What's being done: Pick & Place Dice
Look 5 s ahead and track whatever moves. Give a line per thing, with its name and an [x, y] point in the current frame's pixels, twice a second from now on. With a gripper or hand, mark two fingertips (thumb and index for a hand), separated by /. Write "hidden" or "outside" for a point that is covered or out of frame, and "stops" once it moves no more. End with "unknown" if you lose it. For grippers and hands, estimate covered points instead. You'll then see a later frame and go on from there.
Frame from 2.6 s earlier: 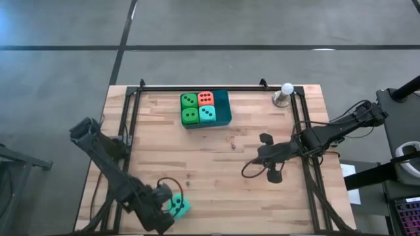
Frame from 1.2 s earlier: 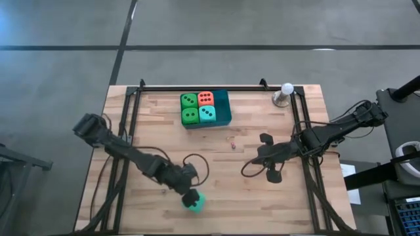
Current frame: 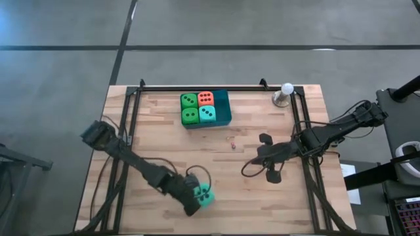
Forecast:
large teal die: [203, 195] [209, 181] [215, 167] [220, 153] stops
robot's left gripper: [191, 195]/[198, 209] [203, 167]/[211, 180] [205, 149]/[214, 161] [197, 148]/[204, 163] [192, 147]/[197, 164] stops
robot's right gripper: [252, 163]/[252, 163] [252, 163]/[252, 163] [251, 161]/[251, 161] [248, 162]/[248, 162] [244, 162]/[244, 162] [240, 163]/[240, 158] [239, 163]/[239, 154] [239, 163]/[239, 154] [236, 160]/[236, 151] [233, 161]/[233, 152] [228, 166]/[227, 157]

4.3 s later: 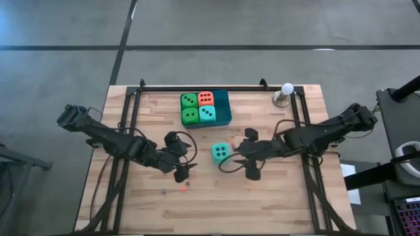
robot's right gripper: [234, 161]/[234, 152] [229, 166]/[228, 157] [227, 165]/[226, 156] [225, 164]/[223, 148] [222, 160]/[221, 143] [222, 159]/[220, 142] [222, 159]/[221, 142] stops

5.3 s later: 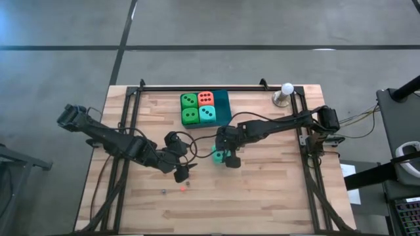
large teal die: [221, 153] [222, 152] [222, 151] [223, 149] [223, 130] [223, 110] [225, 97] [224, 95] stops
hand on the right: outside outside outside outside outside outside [252, 228]/[257, 220] [247, 226]/[253, 217] [242, 224]/[249, 214] stops
robot's right gripper: [223, 160]/[222, 146] [223, 160]/[222, 146] [223, 160]/[222, 145] [226, 155]/[224, 141] [230, 138]/[229, 123] [226, 114]/[227, 99] [228, 101]/[228, 87] [225, 100]/[224, 87] [223, 101]/[223, 88] stops

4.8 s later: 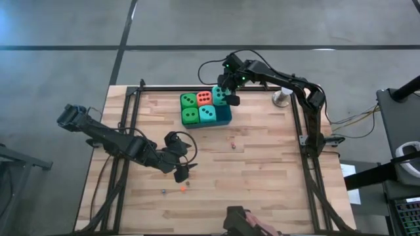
hand on the right: [241, 223]/[247, 212] [240, 222]/[246, 212] [239, 222]/[245, 212] [238, 224]/[244, 214] [237, 226]/[243, 216] [237, 228]/[244, 219] [237, 230]/[245, 222] [237, 231]/[244, 223] [236, 231]/[243, 223] [235, 231]/[242, 223] [240, 232]/[246, 225]
robot's right gripper: [222, 100]/[221, 87] [221, 100]/[221, 86] [220, 99]/[219, 85] [222, 103]/[221, 90] [221, 107]/[220, 94] [221, 107]/[220, 94] [223, 110]/[222, 97] stops

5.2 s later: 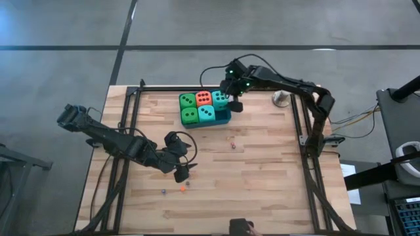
robot's right gripper: [223, 107]/[222, 93] [236, 105]/[235, 88] [245, 120]/[242, 102] [249, 130]/[246, 113] [251, 144]/[249, 128] [246, 159]/[242, 142] [244, 162]/[241, 146] [236, 164]/[234, 148] [232, 168]/[229, 151] [234, 170]/[231, 152] [235, 170]/[232, 154]

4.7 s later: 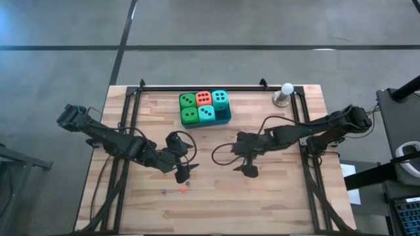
robot's right gripper: [234, 170]/[231, 153] [234, 168]/[233, 155] [235, 153]/[236, 143] [233, 152]/[234, 144] [233, 152]/[234, 146] [233, 150]/[233, 148] [235, 146]/[235, 144] [228, 123]/[228, 121] [218, 114]/[219, 112] [216, 113]/[218, 110] [222, 117]/[225, 111]

